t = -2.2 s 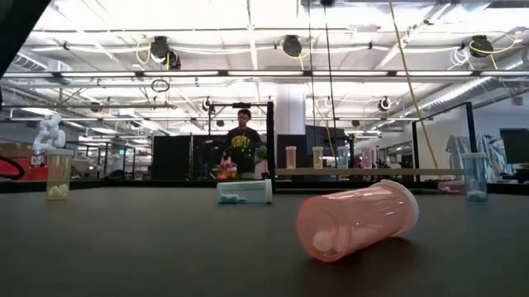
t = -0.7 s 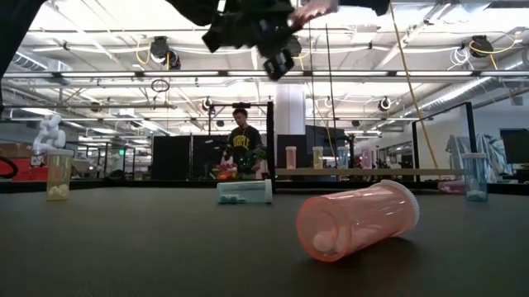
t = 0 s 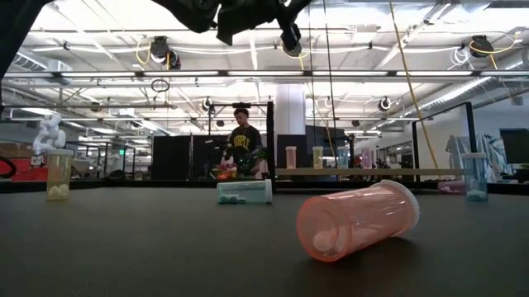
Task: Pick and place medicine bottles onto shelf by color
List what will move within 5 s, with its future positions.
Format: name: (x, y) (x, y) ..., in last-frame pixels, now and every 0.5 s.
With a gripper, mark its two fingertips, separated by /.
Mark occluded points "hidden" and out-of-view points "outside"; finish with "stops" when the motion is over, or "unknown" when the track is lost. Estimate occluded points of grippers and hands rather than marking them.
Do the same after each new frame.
pink pill bottle: hidden hidden hidden hidden hidden (296, 56) (297, 129) (295, 153) (295, 155) stops
left gripper: outside outside outside outside outside outside (269, 18)/(271, 31) (272, 31)/(274, 43) (275, 39)/(276, 50) (277, 37)/(278, 48) (280, 35)/(280, 46)
right gripper: outside outside outside outside outside (296, 45)/(303, 46) (292, 118)/(300, 118) (290, 143)/(299, 141) (290, 145)/(300, 143) (293, 146)/(303, 144) (293, 142)/(305, 141)

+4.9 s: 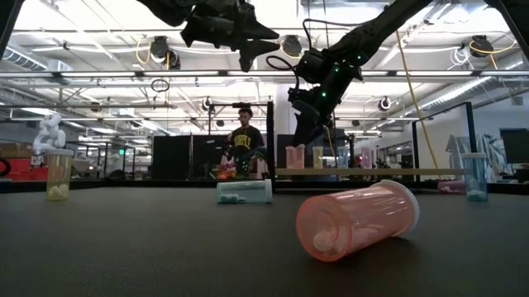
left gripper: (280, 35)/(280, 46) (281, 35)/(281, 46) (278, 40)/(279, 51) (277, 43)/(278, 53) (276, 43)/(277, 53) (276, 43)/(277, 54) (278, 41)/(278, 52) (279, 40)/(279, 51) (279, 40)/(279, 51) (273, 40)/(273, 51) (258, 43)/(257, 52)
right gripper: (293, 146)/(305, 144) (294, 126)/(303, 129) (306, 143)/(314, 144) (312, 151)/(321, 152) (308, 161)/(316, 160) (307, 161)/(314, 161) (308, 167)/(315, 167) (303, 161)/(310, 162) (302, 161)/(308, 162) (302, 155)/(309, 156) (307, 130)/(314, 131)

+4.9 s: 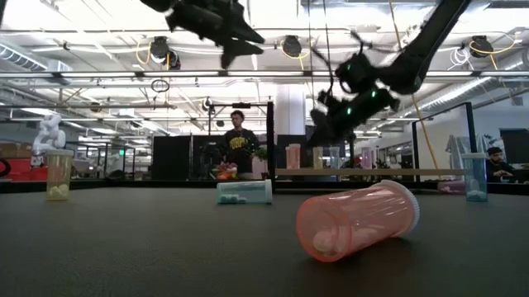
left gripper: (264, 40)/(264, 51) (234, 54)/(230, 57) (189, 68)/(184, 71) (227, 62)/(223, 70) (203, 79)/(198, 86) (95, 108)/(112, 104) (46, 157)/(21, 159) (51, 195)/(14, 195) (65, 198)/(40, 197) (90, 189)/(76, 186) (168, 143)/(158, 142)
right gripper: (304, 146)/(311, 148) (317, 65)/(325, 66) (347, 21)/(351, 24) outside outside outside outside outside outside (355, 5)/(358, 8) (342, 0)/(346, 2)

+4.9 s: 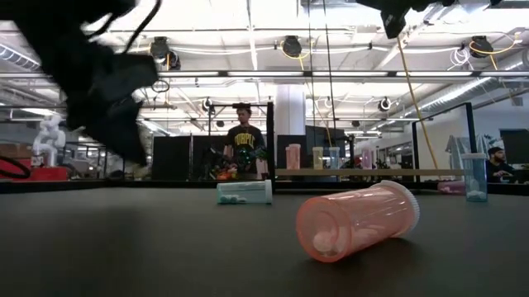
yellow pill bottle: hidden (245, 44) (264, 17) (272, 30) (273, 43) (273, 44) (274, 44) (308, 43) (320, 109) (320, 141) (319, 156)
left gripper: (146, 166)/(136, 163) (254, 54)/(246, 58) (275, 22)/(266, 32) (283, 39)/(273, 47) (283, 53)/(271, 60) (283, 54)/(271, 62) (284, 54)/(271, 64) (269, 48)/(253, 65) (246, 61)/(234, 70) (242, 69)/(229, 75) (239, 75)/(226, 78)
right gripper: (352, 0)/(356, 2) (302, 0)/(304, 5) (273, 0)/(275, 5) (269, 2)/(275, 17) (264, 14)/(275, 32) (265, 17)/(274, 33) (267, 17)/(275, 32) (301, 26)/(308, 35) (312, 97)/(319, 100) (313, 130)/(320, 132) (312, 144)/(319, 147)

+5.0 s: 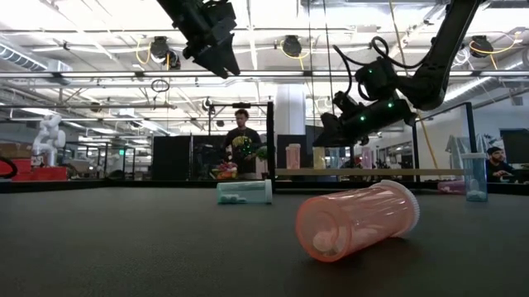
teal pill bottle: (245, 192) (245, 192) (245, 192) (245, 192) (245, 192) (245, 192) (256, 159) (276, 103) (296, 48) (305, 22) (307, 15)
left gripper: (239, 75)/(226, 78) (239, 75)/(226, 78) (239, 75)/(226, 79) (248, 71)/(239, 87) (239, 144)/(233, 147) (238, 195)/(234, 190) (255, 168)/(250, 166) (277, 109)/(270, 111) (300, 50)/(291, 57) (310, 21)/(300, 30) (312, 12)/(301, 22)
right gripper: (312, 144)/(319, 147) (312, 146)/(324, 148) (314, 116)/(324, 122) (331, 73)/(338, 82) (336, 45)/(338, 59) (339, 29)/(337, 45) (333, 22)/(333, 36) (321, 15)/(324, 29) (309, 9)/(315, 21) (306, 5)/(314, 15) (308, 3)/(317, 9)

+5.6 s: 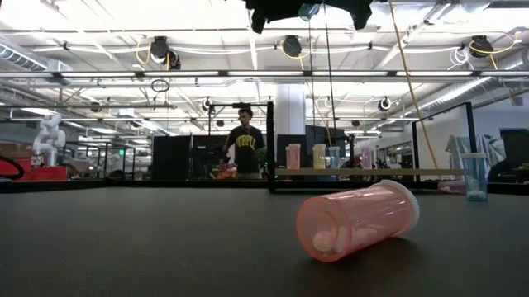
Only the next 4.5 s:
teal pill bottle: (310, 7) (321, 39) (332, 70) (342, 124) (340, 154) stops
left gripper: (315, 2)/(303, 12) (304, 31)/(290, 45) (293, 60)/(278, 78) (285, 75)/(270, 90) (283, 78)/(269, 92) (284, 78)/(269, 92) (285, 77)/(269, 92) (291, 68)/(275, 86) (309, 29)/(291, 58) (316, 10)/(297, 44)
right gripper: (312, 0)/(321, 2) (322, 28)/(329, 32) (333, 56)/(338, 61) (338, 113)/(344, 115) (336, 144)/(343, 145) (335, 146)/(344, 147) (334, 141)/(344, 145) (343, 108)/(350, 113) (363, 77)/(367, 88) (418, 108)/(422, 111)

